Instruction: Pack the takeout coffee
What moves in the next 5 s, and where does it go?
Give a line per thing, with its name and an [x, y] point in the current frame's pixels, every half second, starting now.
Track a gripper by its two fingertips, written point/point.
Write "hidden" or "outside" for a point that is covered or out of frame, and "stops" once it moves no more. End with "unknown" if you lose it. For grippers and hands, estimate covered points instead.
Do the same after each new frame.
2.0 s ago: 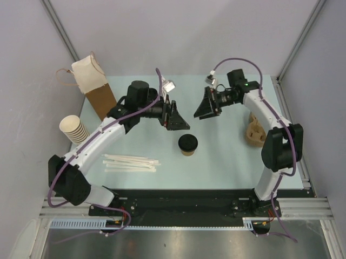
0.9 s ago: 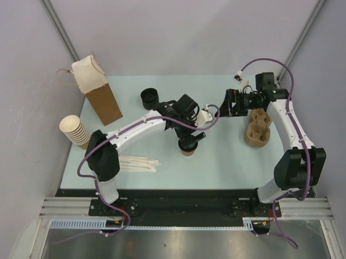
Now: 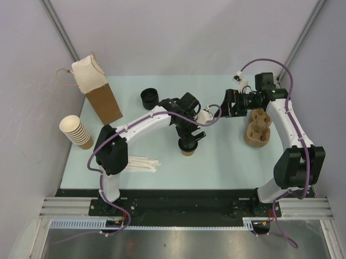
coffee cup with black lid: [188, 145] [189, 146] [187, 146] [187, 146] [187, 146] [177, 135] [155, 114] [148, 117] [149, 118] [149, 118] hidden
robot's left gripper: [186, 132]/[192, 147] [187, 133]/[193, 148] [186, 134]/[192, 148] [187, 134]/[193, 148] [187, 135]/[193, 149] [181, 130]/[188, 142] [148, 104]/[158, 111] [144, 111]/[155, 116] [143, 110]/[156, 116] [147, 93]/[161, 102] [178, 124]/[186, 141]
robot's right gripper: [215, 116]/[225, 116] [215, 116]/[225, 116] [215, 116]/[225, 115] [215, 115]/[225, 115] [216, 115]/[226, 115] [217, 114]/[227, 115] [217, 114]/[227, 115] [217, 114]/[227, 115] [217, 114]/[227, 115] [234, 105]/[244, 107] [267, 118]/[274, 118]

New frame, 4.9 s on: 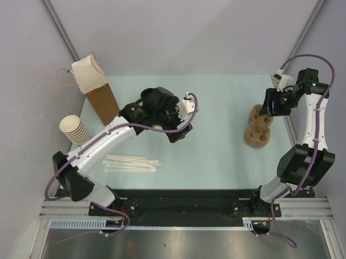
pulp cup carrier: [258, 124] [258, 124] [258, 124] [258, 124] [258, 124] [257, 123] [259, 120] [257, 116] [247, 114] [231, 117] [226, 118]
pulp cup carrier: [258, 125] [258, 125] [258, 125] [258, 125] [258, 125] [257, 124] [259, 121] [257, 117] [247, 115] [230, 118] [226, 119]
robot's left gripper: [176, 119]/[184, 136] [183, 126]/[190, 143] [183, 126]/[191, 143] [183, 126]/[191, 143] [183, 127]/[191, 143] [183, 127]/[191, 143] [183, 127]/[191, 144] [198, 123]/[206, 134] [209, 120]/[213, 123] [212, 129]/[213, 128] [212, 126]/[213, 126]
robot's right gripper: [260, 114]/[269, 115] [270, 124]/[276, 125] [268, 126]/[272, 127] [267, 125]/[271, 126] [267, 127]/[269, 127] [267, 127]/[267, 127] [269, 123]/[269, 123] [269, 121]/[269, 121] [252, 118]/[252, 118] [238, 122]/[238, 122] [235, 123]/[235, 123]

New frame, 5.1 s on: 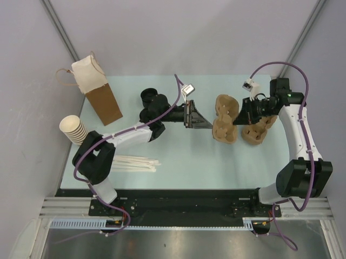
pulp cup carrier: [225, 119] [225, 118] [224, 118] [223, 118] [220, 119] [218, 122] [217, 123] [227, 117] [243, 115] [257, 117] [266, 118]
pulp cup carrier: [225, 120] [225, 119] [224, 119] [223, 119] [220, 121] [218, 123] [217, 125] [222, 124] [222, 127] stops
robot's left gripper: [212, 126]/[213, 126] [210, 131]/[211, 130] [211, 131]/[211, 131] [211, 131]/[211, 130] [212, 136]/[213, 135] [213, 138]/[215, 137] [216, 132]/[219, 132] [199, 127]/[205, 130] [189, 124]/[198, 126] stops
robot's right gripper: [234, 123]/[234, 123] [234, 122]/[234, 122] [232, 122]/[232, 122] [231, 122]/[231, 122] [228, 122]/[228, 122] [227, 124]/[227, 124] [223, 127]/[223, 127] [232, 121]/[232, 121] [260, 120]/[260, 120] [267, 124]/[267, 124] [275, 122]/[275, 122]

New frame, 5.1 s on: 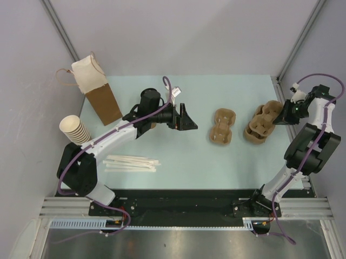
pulp cup carrier: [267, 118] [262, 120] [260, 122] stops
pulp cup carrier: [222, 127] [222, 127] [222, 127] [222, 127] [222, 127] [222, 127] [217, 127] [184, 129] [163, 135] [164, 134] [162, 136]
robot's left gripper: [188, 124]/[197, 127] [188, 124]/[196, 126] [186, 123]/[194, 126] [161, 110]/[170, 113] [160, 113]/[169, 115] [161, 113]/[169, 115] [158, 112]/[167, 114] [142, 106]/[152, 111] [138, 109]/[149, 114] [132, 107]/[145, 111] [90, 65]/[111, 74]
robot's right gripper: [274, 123]/[274, 123] [270, 124]/[270, 124] [273, 111]/[282, 114] [230, 116]/[235, 116] [228, 126]/[233, 127] [227, 128]/[233, 129] [225, 128]/[225, 128] [189, 131]/[189, 131] [170, 135]/[170, 135] [170, 134]/[173, 135] [175, 125]/[184, 128]

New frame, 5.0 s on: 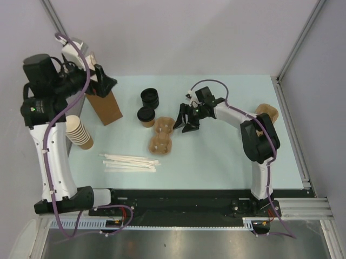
brown paper bag: [97, 90] [97, 90] [97, 90] [89, 82] [95, 66] [172, 72] [198, 123] [199, 128] stops
robot's left gripper: [97, 73]/[116, 80] [80, 68]/[99, 82] [84, 82]/[98, 94] [93, 93]/[93, 93] [96, 59]/[96, 59] [172, 95]/[172, 95] [197, 138]/[197, 138] [202, 136]/[200, 147] [200, 113]/[202, 134] [149, 96]/[161, 109] [161, 106]/[171, 114]
robot's right gripper: [174, 128]/[182, 131] [192, 112]/[204, 111] [209, 106]/[221, 106] [213, 106]/[225, 107] [227, 101]/[239, 103] [258, 97]/[271, 102] [254, 110]/[266, 114] [248, 112]/[259, 114] [236, 105]/[246, 104] [217, 104]/[224, 101] [207, 110]/[212, 107]

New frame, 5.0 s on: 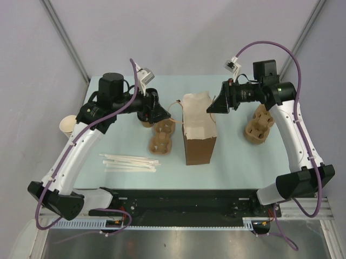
brown paper bag: [200, 128] [200, 128] [205, 126] [203, 127] [202, 128] [202, 128] [202, 128] [204, 127] stops
robot's left gripper: [161, 106]/[170, 115] [167, 108]/[172, 112] [168, 109]/[168, 109] [166, 110]/[166, 110] [167, 113]/[167, 113] [177, 120]/[177, 120] [186, 129]/[186, 129] [190, 131]/[190, 131] [187, 122]/[193, 127] [182, 111]/[191, 119] [166, 90]/[174, 99]
robot's right gripper: [207, 110]/[212, 106] [214, 107]/[214, 107] [222, 110]/[222, 110] [233, 107]/[233, 107] [231, 124]/[231, 124] [225, 127]/[225, 127] [221, 128]/[221, 128] [221, 127]/[221, 127] [228, 117]/[230, 116] [226, 114]/[234, 110] [229, 111]/[239, 105]

